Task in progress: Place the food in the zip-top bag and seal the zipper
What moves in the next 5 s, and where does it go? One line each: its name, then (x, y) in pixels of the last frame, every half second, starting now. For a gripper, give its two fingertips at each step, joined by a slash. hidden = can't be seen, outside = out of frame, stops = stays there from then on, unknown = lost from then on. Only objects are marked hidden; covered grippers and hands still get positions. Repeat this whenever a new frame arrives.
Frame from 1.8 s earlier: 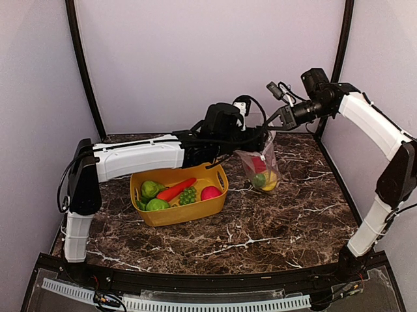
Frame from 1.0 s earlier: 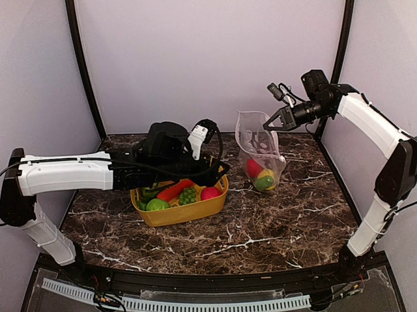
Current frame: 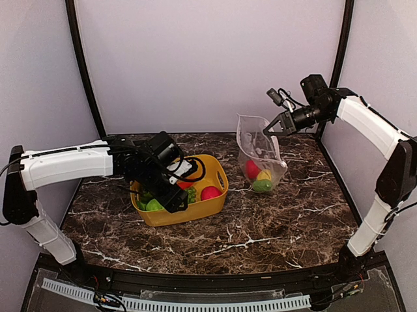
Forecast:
yellow plastic basket: (180, 191) (185, 199) (187, 203) stops
red apple: (210, 195) (218, 198) (221, 200) (221, 200) (220, 202) (219, 203) (218, 204) (219, 204) (219, 203) (217, 198) (221, 171)
green pear: (151, 190) (154, 204) (156, 210) stops
orange carrot with green leaves: (171, 193) (174, 203) (176, 207) stops
bunch of green grapes: (187, 197) (193, 207) (195, 211) stops
round green cabbage: (157, 207) (169, 222) (172, 227) stops
robot's left gripper: (172, 196)/(186, 209) (204, 214)/(216, 226) (192, 191)/(206, 202) (203, 189)/(221, 197) (216, 192)/(232, 199) (218, 194)/(231, 199) (214, 187)/(226, 192) (206, 172)/(227, 181) (210, 195)/(228, 204) (212, 197)/(226, 204) (213, 160)/(229, 168)

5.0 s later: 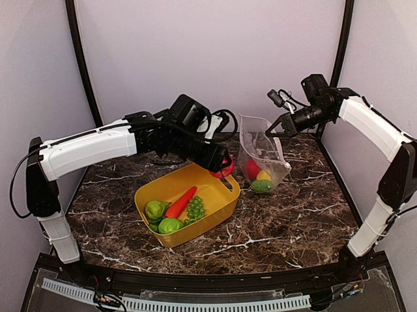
clear zip-top bag: (263, 155) (263, 155) (263, 155) (262, 154) (262, 153) (265, 148) (267, 142) (266, 148) stops
red apple: (222, 166) (243, 156) (262, 145) (260, 153) (263, 171) (266, 162) (267, 152) (263, 155) stops
yellow lemon: (264, 177) (265, 177) (265, 177) (267, 178) (269, 180) (273, 173) (279, 165) (275, 163) stops
dark green avocado: (262, 186) (262, 186) (263, 185) (262, 184) (262, 184) (265, 177) (271, 168) (273, 171) stops
red oblong fruit: (253, 170) (253, 170) (253, 170) (255, 169) (256, 169) (261, 163) (266, 156) (263, 161) stops
robot's left gripper: (215, 156)/(230, 164) (253, 127)/(269, 137) (252, 138)/(268, 149) (239, 126)/(266, 138) (246, 124)/(273, 137) (203, 132)/(232, 146) (161, 163)/(187, 174) (154, 184)/(175, 197) (151, 194)/(167, 207) (149, 199)/(163, 213) (150, 199)/(161, 210)
robot's right gripper: (267, 134)/(267, 134) (264, 134)/(265, 134) (265, 131)/(265, 130) (266, 130)/(266, 129) (266, 130)/(266, 130) (274, 118)/(274, 118) (269, 129)/(269, 129) (267, 131)/(267, 131) stops

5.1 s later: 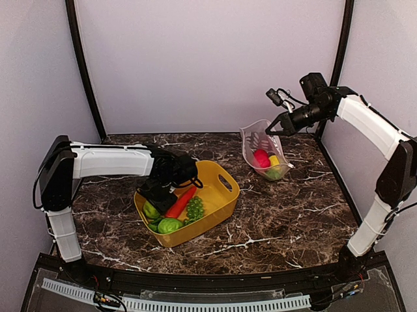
green pear: (154, 208) (178, 186) (233, 146) (267, 142) (263, 151) (263, 165) stops
yellow lemon: (274, 162) (274, 162) (274, 162) (272, 166) (271, 169) (273, 172) (277, 165) (275, 159) stops
dark green avocado: (274, 173) (274, 173) (274, 173) (272, 176) (267, 178) (266, 180) (268, 176) stops
red oblong fruit: (262, 162) (262, 162) (262, 162) (259, 167) (255, 168) (255, 169) (254, 161) (255, 157) stops
robot's left gripper: (151, 199)/(162, 210) (169, 180)/(182, 189) (219, 140)/(232, 147) (260, 136)/(272, 144) (252, 133)/(269, 141) (251, 126)/(272, 135) (207, 142)/(231, 154) (180, 185)/(197, 194) (173, 195)/(186, 201) (172, 203)/(183, 209) (169, 208)/(179, 214)
robot's right gripper: (267, 132)/(267, 132) (267, 132)/(267, 132) (267, 132)/(267, 132) (268, 129)/(268, 129) (268, 127)/(268, 127) (268, 126)/(268, 126) (288, 109)/(288, 109) (264, 135)/(264, 135) stops

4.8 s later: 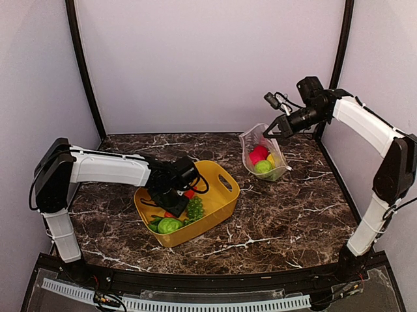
clear zip-top bag: (263, 153) (263, 153) (263, 152) (264, 149) (264, 149) (264, 150) (265, 150) (259, 147) (258, 152) (270, 146) (273, 147)
red apple: (260, 153) (260, 153) (260, 153) (259, 155) (257, 158) (255, 160) (253, 163) (250, 155) (250, 160) (259, 156) (262, 155)
green pear: (263, 168) (263, 168) (263, 168) (263, 168) (263, 170) (263, 171) (262, 172) (254, 168) (251, 175) (265, 168) (272, 168)
orange carrot with green leaves: (176, 207) (174, 207) (173, 192) (206, 172) (243, 171) (257, 170) (261, 160) (261, 145) (256, 148) (268, 144) (272, 148)
yellow lemon: (273, 161) (273, 161) (273, 160) (273, 163) (273, 166) (273, 168) (273, 168) (266, 167) (268, 177) (280, 170) (286, 163)
dark green avocado: (270, 174) (270, 174) (270, 174) (269, 174) hidden hidden hidden (260, 173) (258, 183) (270, 176) (276, 173)
red oblong fruit: (255, 158) (255, 158) (256, 158) (254, 160) hidden hidden (250, 167) (247, 160) (245, 167) (256, 162) (261, 159)
robot's left gripper: (170, 205)/(181, 212) (171, 206)/(180, 212) (169, 189)/(179, 195) (204, 170)/(214, 174) (248, 174)/(258, 174) (259, 166)/(267, 158) (261, 156)/(266, 146) (259, 144)/(261, 133) (258, 148)/(259, 119) (251, 136)/(263, 111) (196, 150)/(218, 142)
robot's right gripper: (265, 135)/(265, 135) (265, 136)/(265, 136) (265, 136)/(265, 136) (267, 122)/(267, 121) (264, 122)/(264, 122) (265, 125)/(265, 125) (266, 123)/(266, 123) (262, 123)/(262, 123) (263, 124)/(263, 124) (281, 111)/(281, 111) (262, 133)/(262, 133)

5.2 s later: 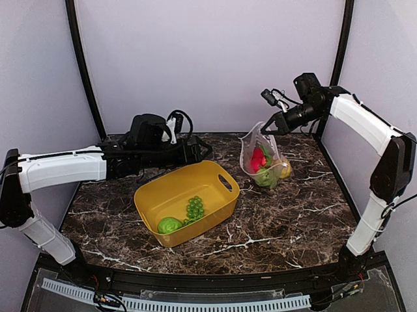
bunch of green grapes: (194, 210) (194, 210) (194, 210) (194, 210) (194, 211) (194, 212) (196, 210) (198, 197) (207, 174) (221, 150) (250, 146)
robot's left gripper: (192, 156)/(211, 150) (184, 169)/(201, 175) (183, 196)/(199, 207) (182, 205)/(197, 216) (189, 203)/(199, 207) (187, 198)/(198, 203) (192, 200)/(196, 202) (195, 188)/(196, 188) (201, 158)/(201, 158) (217, 134)/(217, 135) (249, 127)/(249, 127)

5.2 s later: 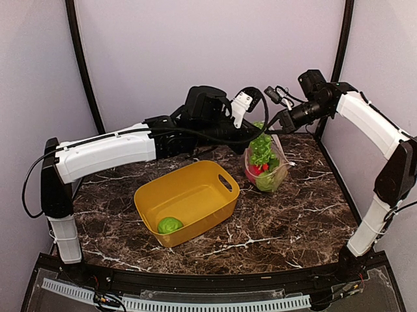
yellow plastic basket: (186, 203) (186, 203) (186, 203) (186, 203) (186, 203) (186, 203) (186, 203) (186, 203) (189, 201) (184, 192) (174, 186)
bunch of green grapes: (261, 144) (265, 149) (268, 156) (270, 161) (270, 155) (260, 153) (263, 151) (262, 153) stops
round green cabbage: (170, 227) (170, 227) (170, 227) (170, 227) (170, 227) (170, 227) (170, 227) (170, 227) (175, 226) (185, 222) (186, 218)
robot's left gripper: (258, 131)/(258, 131) (262, 140)/(262, 140) (258, 141)/(258, 141) (271, 155)/(271, 155) (266, 137)/(266, 137) (265, 132)/(276, 144) (239, 126)/(257, 142) (170, 161)/(187, 172) (171, 175)/(178, 180) (157, 171)/(158, 172) (145, 186)/(145, 186)
robot's right gripper: (265, 131)/(265, 131) (265, 129)/(265, 129) (264, 129)/(264, 129) (268, 129)/(268, 129) (270, 126)/(270, 126) (275, 120)/(275, 120) (276, 121)/(276, 121) (274, 125)/(274, 125) stops

